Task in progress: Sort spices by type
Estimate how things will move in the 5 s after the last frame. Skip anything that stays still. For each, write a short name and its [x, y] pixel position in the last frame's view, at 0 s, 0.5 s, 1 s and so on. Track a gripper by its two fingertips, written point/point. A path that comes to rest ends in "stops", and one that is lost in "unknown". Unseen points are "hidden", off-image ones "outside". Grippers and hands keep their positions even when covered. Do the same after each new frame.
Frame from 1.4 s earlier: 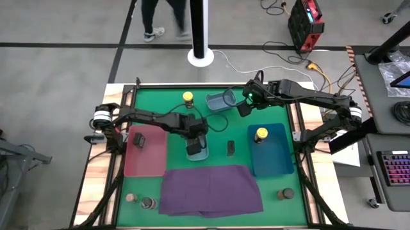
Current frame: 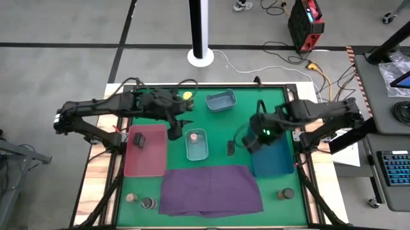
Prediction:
red spice jar with black lid: [286, 194] hidden hidden hidden hidden hidden hidden hidden [227, 93] [227, 95] [226, 97]
robot's left gripper: [192, 111]/[193, 121] [181, 94]/[184, 105] [181, 92]/[184, 103] [181, 91]/[184, 102] [181, 91]/[184, 102] [181, 91]/[184, 101] [183, 96]/[185, 107] [186, 106]/[186, 116] [186, 98]/[188, 108] [172, 84]/[177, 93] [167, 80]/[172, 89]
robot's right gripper: [248, 149]/[258, 144] [264, 180]/[277, 176] [287, 193]/[304, 188] [279, 195]/[294, 191] [282, 196]/[291, 193] [281, 198]/[288, 196] [253, 153]/[260, 150] [229, 107]/[235, 103] [226, 94]/[232, 91] [226, 97]/[232, 93] [226, 100]/[231, 96]

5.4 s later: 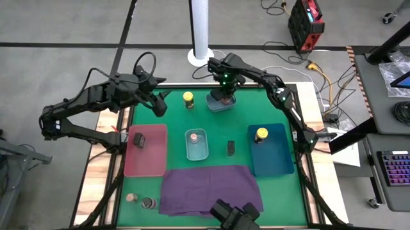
robot's left gripper: [167, 80]/[173, 89] [166, 79]/[172, 88] [166, 80]/[172, 89] [167, 99]/[170, 108] [170, 119]/[173, 126] [159, 172]/[165, 176] [145, 199]/[151, 205] [132, 192]/[134, 203] [137, 193]/[138, 206] [142, 197]/[143, 218] [146, 196]/[146, 216]
robot's right gripper: [225, 99]/[230, 95] [223, 99]/[231, 94] [224, 95]/[233, 89] [226, 94]/[235, 88] [231, 101]/[236, 92] [245, 110]/[248, 101] [244, 117]/[248, 108] [236, 116]/[242, 106] [232, 119]/[238, 110] stops

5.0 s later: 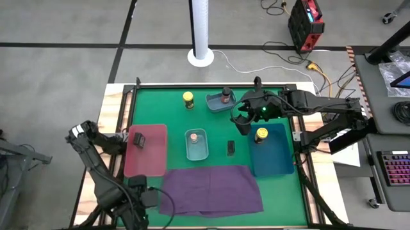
purple-labelled spice jar with dark lid: hidden [149, 203] [149, 203] [149, 202] [149, 203] [157, 196] [182, 155] [199, 121] [205, 102] [213, 94] [217, 91]
robot's left gripper: [146, 196]/[146, 216] [145, 194]/[145, 211] [147, 193]/[147, 209] [148, 194]/[147, 207] [146, 199]/[146, 208] [151, 192]/[152, 202] [177, 151]/[180, 159] [193, 113]/[199, 120] [201, 92]/[204, 100] [209, 89]/[212, 95] [215, 84]/[218, 91]
robot's right gripper: [231, 119]/[238, 110] [231, 119]/[238, 110] [231, 119]/[238, 110] [231, 119]/[238, 110] [231, 119]/[238, 110] [232, 119]/[239, 110] [238, 117]/[241, 111] [249, 112]/[249, 112] [249, 106]/[249, 106] [251, 101]/[251, 101] [253, 101]/[253, 101]

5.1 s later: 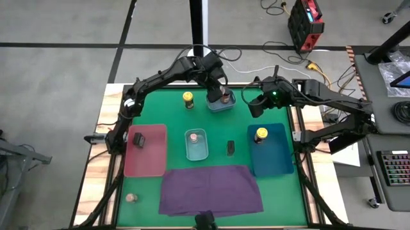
purple-labelled spice jar with dark lid: [218, 91] [216, 95] [214, 99] stops
robot's left gripper: [215, 83]/[218, 90] [211, 91]/[213, 98] [211, 95]/[213, 101] [210, 94]/[212, 100] [210, 92]/[212, 99] [211, 93]/[213, 100] [210, 92]/[213, 101] [202, 83]/[207, 91] [197, 105]/[204, 115] [190, 121]/[194, 133] [177, 109]/[179, 123]
robot's right gripper: [253, 101]/[253, 101] [253, 100]/[253, 100] [255, 101]/[255, 101] [255, 101]/[255, 101] [255, 101]/[255, 101] [255, 101]/[255, 101] [255, 101]/[255, 101] [254, 101]/[254, 101] [243, 109]/[243, 109] [242, 132]/[242, 132] [236, 147]/[239, 146]

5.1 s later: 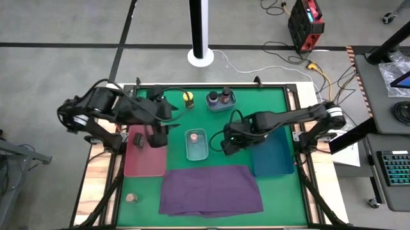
small black spice box: [231, 148] [231, 148] [231, 148] [224, 137] [211, 133] [207, 135] [206, 133] [200, 121] [187, 111] [188, 111] [193, 111]
robot's left gripper: [178, 111]/[179, 124] [179, 116]/[180, 129] [180, 117]/[181, 129] [183, 120]/[185, 131] [199, 130]/[202, 144] [208, 129]/[211, 142] [207, 135]/[208, 140] [201, 124]/[201, 129] [194, 113]/[194, 120] [195, 115]/[195, 122] [199, 115]/[199, 124]
robot's right gripper: [234, 149]/[239, 147] [227, 150]/[238, 146] [228, 151]/[233, 148] [226, 141]/[228, 138] [216, 135]/[216, 131] [212, 138]/[211, 133] [210, 137]/[209, 133] [216, 126]/[216, 112] [201, 118]/[201, 104] [193, 122]/[193, 107] [193, 117]/[192, 112]

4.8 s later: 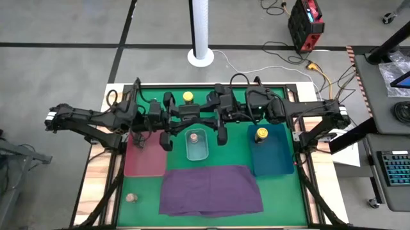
small black spice box: [189, 112] [199, 113] [212, 123] [217, 126] [215, 126] hidden hidden hidden hidden hidden hidden
robot's left gripper: [195, 115]/[195, 121] [194, 116]/[195, 125] [199, 117]/[200, 126] [212, 115]/[213, 130] [218, 122]/[218, 131] [208, 125]/[209, 130] [162, 126]/[165, 130] [145, 136]/[150, 138] [149, 140]/[153, 141] [152, 141]/[157, 141] [154, 140]/[160, 140]
robot's right gripper: [193, 117]/[193, 110] [207, 112]/[207, 107] [223, 130]/[223, 125] [223, 129]/[223, 125] [223, 129]/[223, 125] [218, 133]/[218, 125] [218, 132]/[219, 119] [212, 133]/[214, 122] [211, 131]/[213, 120] stops

